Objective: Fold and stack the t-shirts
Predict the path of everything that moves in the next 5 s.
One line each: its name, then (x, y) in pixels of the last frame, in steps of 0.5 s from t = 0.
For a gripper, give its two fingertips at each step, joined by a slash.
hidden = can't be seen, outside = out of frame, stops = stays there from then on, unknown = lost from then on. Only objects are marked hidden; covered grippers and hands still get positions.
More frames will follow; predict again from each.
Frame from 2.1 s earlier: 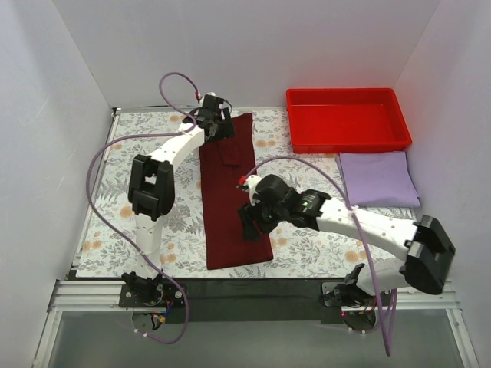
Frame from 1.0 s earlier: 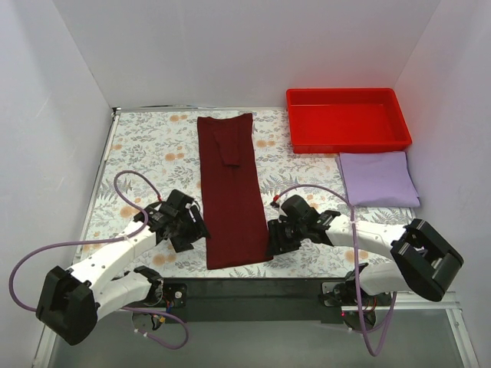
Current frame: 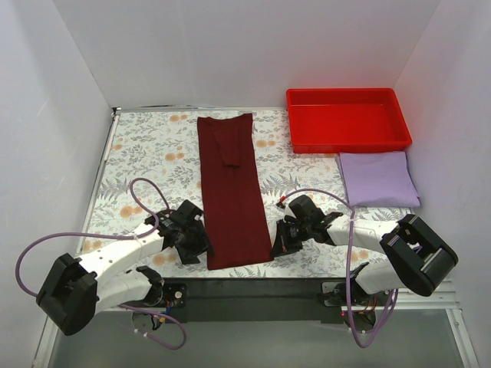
dark red t-shirt: (232, 192) (232, 192) (236, 201) (237, 196) (234, 181) stops
robot's left gripper: (200, 261)/(213, 254) (206, 266)/(213, 263) (211, 279)/(213, 279) (212, 246)/(214, 245) (201, 198)/(202, 197) (202, 185)/(204, 184) (197, 189)/(204, 185) (222, 195)/(228, 192) (220, 213)/(224, 211) (218, 216)/(223, 213) (203, 191)/(206, 188)
robot's right gripper: (271, 255)/(271, 255) (271, 255)/(271, 255) (277, 268)/(277, 268) (275, 235)/(275, 235) (269, 193)/(269, 193) (268, 180)/(268, 180) (264, 182)/(269, 182) (252, 179)/(253, 179) (241, 199)/(242, 198) (237, 145)/(239, 144) (247, 177)/(249, 176)

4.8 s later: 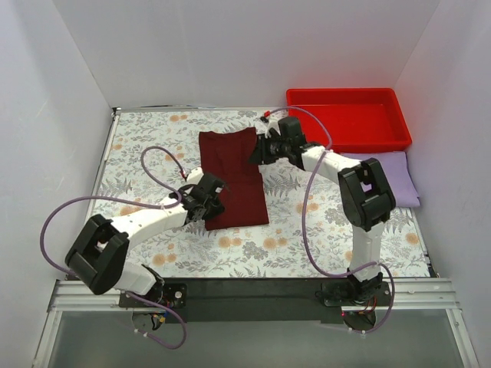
robot's left gripper: (215, 211)/(220, 208) (202, 193)/(205, 190) (198, 183)/(204, 178) (213, 218)/(218, 214) (203, 221)/(208, 216) (205, 209)/(209, 206) (187, 206)/(202, 195) (196, 232)/(209, 226) (199, 234)/(210, 229) (207, 231)/(209, 230) (207, 234)/(209, 233)
robot's right gripper: (247, 161)/(250, 160) (251, 176)/(253, 176) (256, 180)/(257, 181) (254, 221)/(256, 222) (256, 218)/(258, 218) (251, 208)/(254, 209) (261, 207)/(268, 206) (266, 226)/(277, 223) (266, 227)/(279, 223) (265, 230)/(278, 226) (260, 226)/(270, 223)

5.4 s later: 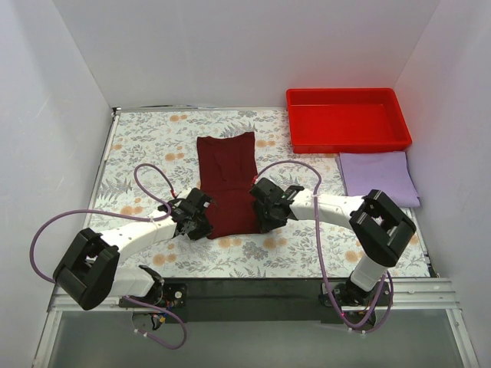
dark red t-shirt: (229, 186) (229, 187) (241, 224) (248, 229) (248, 219) (248, 213) (247, 209) (244, 203) (242, 199) stops
robot's left gripper: (208, 234)/(209, 234) (207, 236)/(209, 235) (221, 270)/(222, 269) (227, 263)/(229, 263) (217, 227)/(218, 226) (214, 200)/(216, 199) (214, 194)/(216, 193) (211, 184)/(213, 183) (208, 177)/(212, 175) (211, 176)/(223, 172) (220, 170)/(228, 165)
robot's right gripper: (261, 231)/(270, 228) (263, 231)/(265, 230) (277, 272)/(277, 272) (284, 257)/(284, 257) (282, 223)/(282, 223) (279, 195)/(279, 195) (274, 189)/(274, 189) (270, 181)/(270, 181) (269, 180)/(271, 180) (264, 172)/(270, 170) (252, 172)/(257, 172)

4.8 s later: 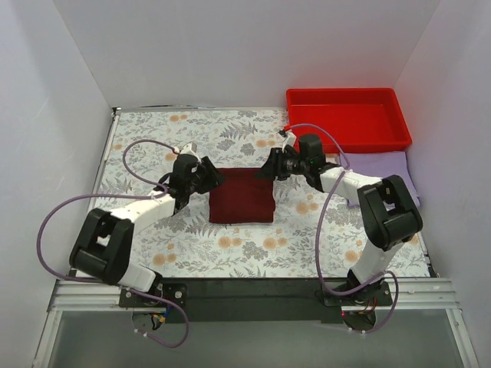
robot's left gripper: (216, 181)/(225, 177) (220, 168)/(229, 163) (225, 178)/(232, 175) (211, 211)/(216, 206) (215, 217)/(218, 214) (209, 222)/(211, 220) (207, 222)/(209, 220) (203, 213)/(215, 205) (247, 210)/(266, 216) (264, 221)/(272, 228) (265, 224)/(266, 225)
robot's right gripper: (254, 175)/(260, 175) (257, 168)/(262, 169) (257, 186)/(260, 186) (265, 213)/(267, 214) (232, 210)/(234, 209) (236, 216)/(239, 218) (250, 191)/(253, 193) (268, 180)/(273, 181) (309, 185)/(332, 186) (311, 205)/(334, 207) (296, 207)/(315, 210)

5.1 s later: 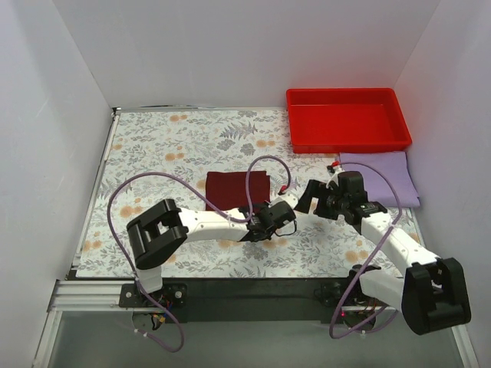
dark red t-shirt: (239, 199) (241, 203) (242, 205) (268, 197) (296, 188) (326, 181) (357, 179) (369, 178) (375, 180) stops
robot's left gripper: (264, 223)/(266, 224) (267, 226)/(268, 227) (269, 227)/(270, 228) (264, 205)/(286, 215) (180, 159)/(208, 153) (154, 173)/(181, 163) (150, 170)/(178, 159) (150, 169)/(177, 158) (150, 171)/(177, 159) (151, 171)/(178, 160) (149, 169)/(175, 156)
robot's right gripper: (294, 206)/(312, 211) (273, 205)/(285, 213) (257, 210)/(262, 214) (270, 214)/(270, 214) (312, 187)/(312, 187) (347, 178)/(347, 178) (374, 168)/(374, 168) (395, 175)/(395, 175) (395, 180)/(398, 180) (399, 180)/(422, 183) (407, 163)/(435, 179)

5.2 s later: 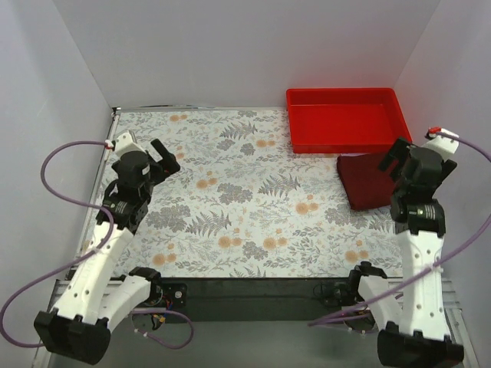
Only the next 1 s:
robot's left gripper: (147, 169)/(173, 155) (135, 191)/(157, 176) (139, 203)/(158, 188)
robot's right gripper: (395, 157)/(425, 172) (378, 189)/(408, 200) (369, 195)/(400, 201)

